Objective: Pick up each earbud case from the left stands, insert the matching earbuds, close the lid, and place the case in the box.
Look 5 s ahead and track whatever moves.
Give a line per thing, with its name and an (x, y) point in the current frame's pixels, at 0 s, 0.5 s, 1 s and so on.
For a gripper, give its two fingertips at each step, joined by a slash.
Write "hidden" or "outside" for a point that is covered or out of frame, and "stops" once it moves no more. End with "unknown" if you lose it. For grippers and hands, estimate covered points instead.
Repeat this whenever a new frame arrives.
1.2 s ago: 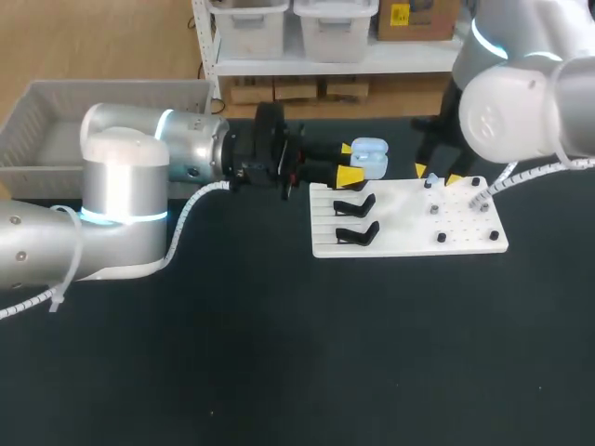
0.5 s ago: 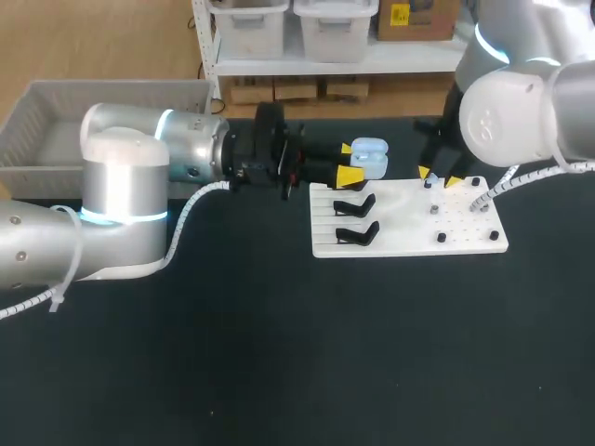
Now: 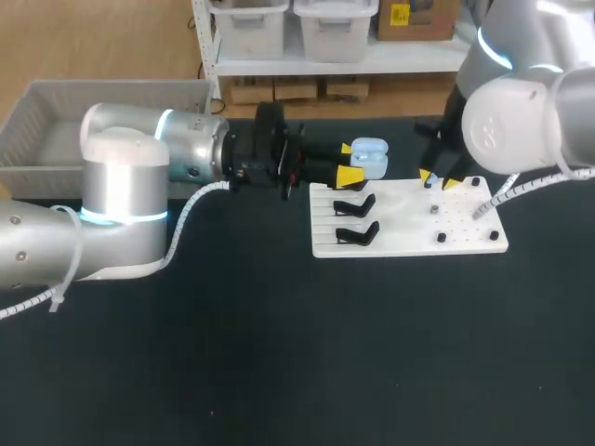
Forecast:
light blue earbud: (432, 179) (439, 162) (445, 144) (448, 126) (437, 107) (425, 89) (413, 78) (397, 103) (380, 127) (370, 143) (369, 146)
robot's right gripper: (427, 181)/(444, 187) (428, 183)/(437, 186) (430, 171)/(439, 174) (448, 122)/(458, 126) (436, 81)/(448, 84) (412, 75)/(424, 78) (409, 77)/(421, 80) (388, 104)/(400, 105) (368, 132)/(380, 131) (363, 147)/(375, 145) (361, 153)/(373, 152)

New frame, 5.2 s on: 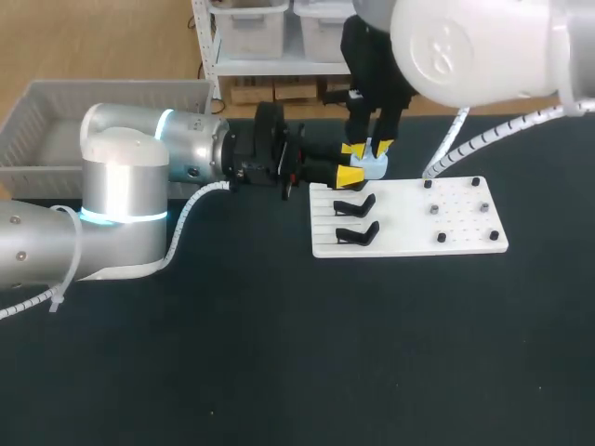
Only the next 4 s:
light blue earbud case: (369, 159) (369, 159) (369, 159) (369, 159) (369, 159) (369, 159) (369, 159) (369, 164) (357, 153)
robot's left gripper: (365, 160)/(363, 171) (365, 160)/(363, 171) (365, 160)/(363, 171) (365, 160)/(363, 171) (365, 160)/(363, 171) (365, 160)/(363, 171) (365, 160)/(363, 171) (365, 160)/(363, 171) (353, 152)/(352, 162)
robot's right gripper: (362, 155)/(374, 154) (361, 155)/(372, 153) (358, 154)/(369, 153) (358, 156)/(369, 155) (349, 154)/(374, 151) (353, 121)/(418, 123) (373, 136)/(435, 142) (371, 145)/(434, 149) (377, 100)/(446, 101)

